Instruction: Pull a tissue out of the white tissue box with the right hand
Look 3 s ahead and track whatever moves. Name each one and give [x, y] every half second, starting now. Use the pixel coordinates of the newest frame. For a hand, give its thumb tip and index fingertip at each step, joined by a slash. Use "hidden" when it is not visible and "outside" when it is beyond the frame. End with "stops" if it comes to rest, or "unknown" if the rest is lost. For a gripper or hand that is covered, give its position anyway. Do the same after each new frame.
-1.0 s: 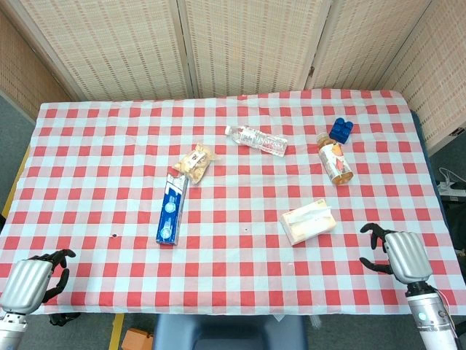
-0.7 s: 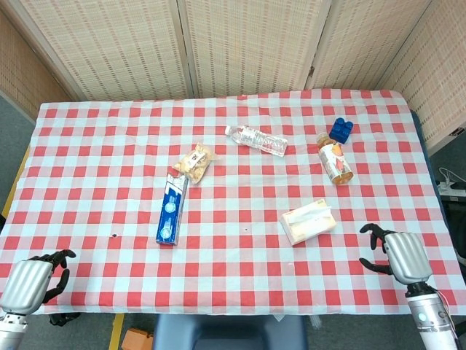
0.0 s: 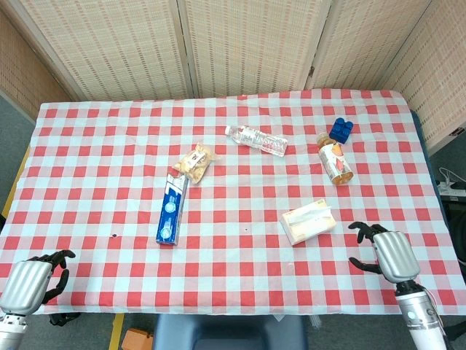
white tissue: [309, 214] [309, 214] [309, 214] [309, 214] [327, 225] [355, 238] [366, 245]
right robot hand: [349, 259]/[349, 227] [321, 243]/[317, 209] [304, 230]/[301, 209] [312, 218]/[308, 211] [348, 216]/[343, 211] [379, 224]/[374, 220] [387, 230]/[382, 225]

